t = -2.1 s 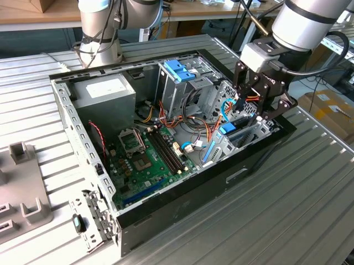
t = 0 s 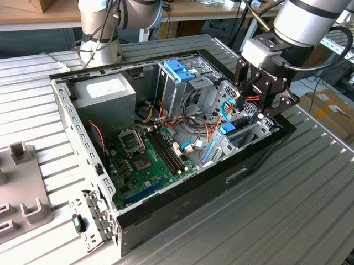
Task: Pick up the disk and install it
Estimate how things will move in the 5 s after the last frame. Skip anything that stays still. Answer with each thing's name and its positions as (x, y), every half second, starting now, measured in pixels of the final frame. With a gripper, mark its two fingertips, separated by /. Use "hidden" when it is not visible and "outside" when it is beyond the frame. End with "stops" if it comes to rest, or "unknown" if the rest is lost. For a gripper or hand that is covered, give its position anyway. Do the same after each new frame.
gripper: (240, 106)/(254, 120) (240, 105)/(253, 119) (240, 104)/(254, 117) (240, 102)/(253, 115) (242, 99)/(255, 112) (242, 98)/(255, 110) (241, 98)/(255, 111) (241, 100)/(255, 113) (241, 102)/(254, 115) (241, 103)/(254, 115) (243, 106)/(250, 113)

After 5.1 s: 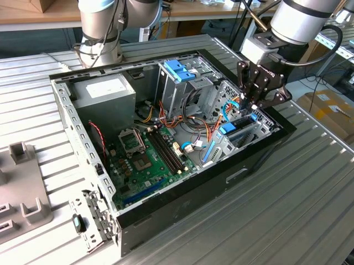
gripper: (243, 106)/(250, 113) (246, 109)/(248, 110) (245, 108)/(247, 110) (247, 109)/(249, 110) (245, 110)/(247, 112) (244, 111)/(246, 113) stops

